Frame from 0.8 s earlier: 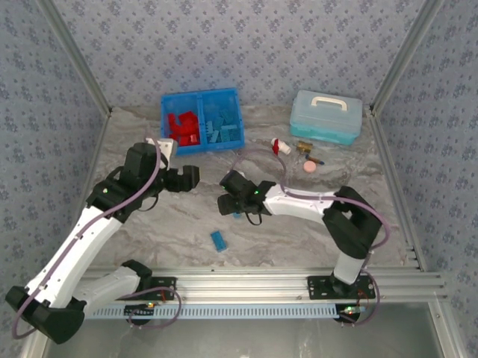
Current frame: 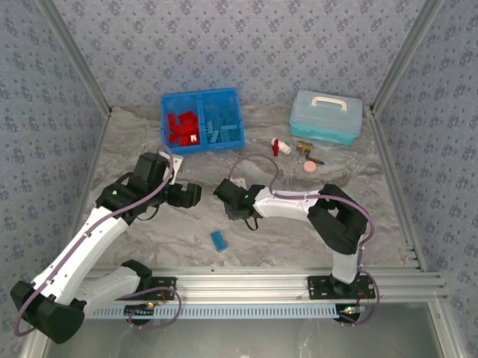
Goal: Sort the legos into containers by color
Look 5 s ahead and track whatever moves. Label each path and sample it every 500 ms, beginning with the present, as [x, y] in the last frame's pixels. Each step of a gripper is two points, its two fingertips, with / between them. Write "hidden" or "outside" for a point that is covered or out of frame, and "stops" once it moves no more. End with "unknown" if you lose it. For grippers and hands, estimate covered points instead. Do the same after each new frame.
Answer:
long blue lego brick: [218, 241] [218, 241] [218, 241] [218, 241] [218, 241] [218, 241] [218, 241] hidden hidden hidden [222, 113]
robot's left gripper: [170, 185]/[197, 191] [162, 182]/[190, 191] [160, 183]/[188, 193] [159, 184]/[187, 194] [164, 186]/[192, 195] [199, 233]/[226, 230] [212, 244]/[224, 242] [215, 191]/[222, 190] [215, 98]/[221, 97] [217, 104]/[225, 103] [208, 99]/[225, 97]
robot's right gripper: [234, 209]/[242, 207] [231, 185]/[235, 184] [220, 123]/[224, 122] [212, 119]/[223, 119] [213, 110]/[232, 107] [254, 147]/[283, 142] [267, 165]/[296, 162] [270, 166]/[298, 164] [280, 169]/[310, 167] [288, 175]/[318, 173] [292, 179]/[322, 178]

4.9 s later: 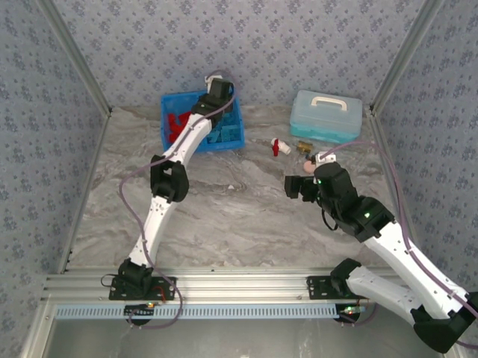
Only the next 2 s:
robot's left gripper: [208, 100]/[224, 99] [205, 88]/[232, 89] [170, 159]/[199, 163] [134, 178]/[162, 176] [125, 180]/[150, 174]
robot's right gripper: [291, 178]/[321, 176] [315, 179]/[345, 184] [333, 181]/[360, 188] [321, 171]/[346, 173] [318, 171]/[343, 172]

